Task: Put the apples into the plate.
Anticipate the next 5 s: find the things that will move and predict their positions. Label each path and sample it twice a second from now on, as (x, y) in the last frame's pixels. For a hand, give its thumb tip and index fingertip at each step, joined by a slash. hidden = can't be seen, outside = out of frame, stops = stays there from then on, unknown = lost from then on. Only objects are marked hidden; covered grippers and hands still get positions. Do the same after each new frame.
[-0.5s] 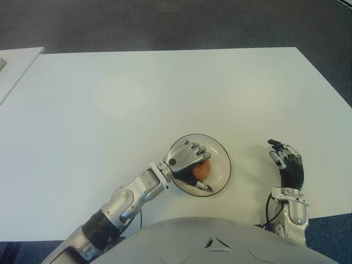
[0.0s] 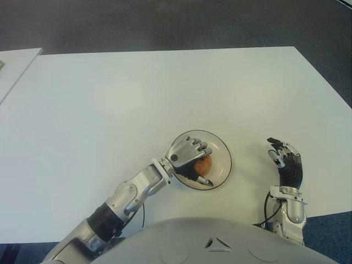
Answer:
left robot hand: (212, 185)/(211, 152) (212, 184)/(210, 152) (212, 184)/(209, 151) (211, 182)/(212, 147) (211, 176)/(216, 135) (200, 155)/(199, 118) (187, 131)/(178, 101) (154, 139)/(149, 122) (138, 147)/(135, 136) (139, 144)/(133, 132) (138, 143)/(132, 131)
right robot hand: (269, 151)/(268, 140) (269, 150)/(267, 139) (268, 149)/(266, 138) (267, 149)/(264, 138) (267, 149)/(263, 140) (267, 150)/(262, 141) (268, 150)/(262, 142) (266, 150)/(262, 140) (262, 149)/(258, 137) (260, 148)/(256, 135) (259, 149)/(256, 135)

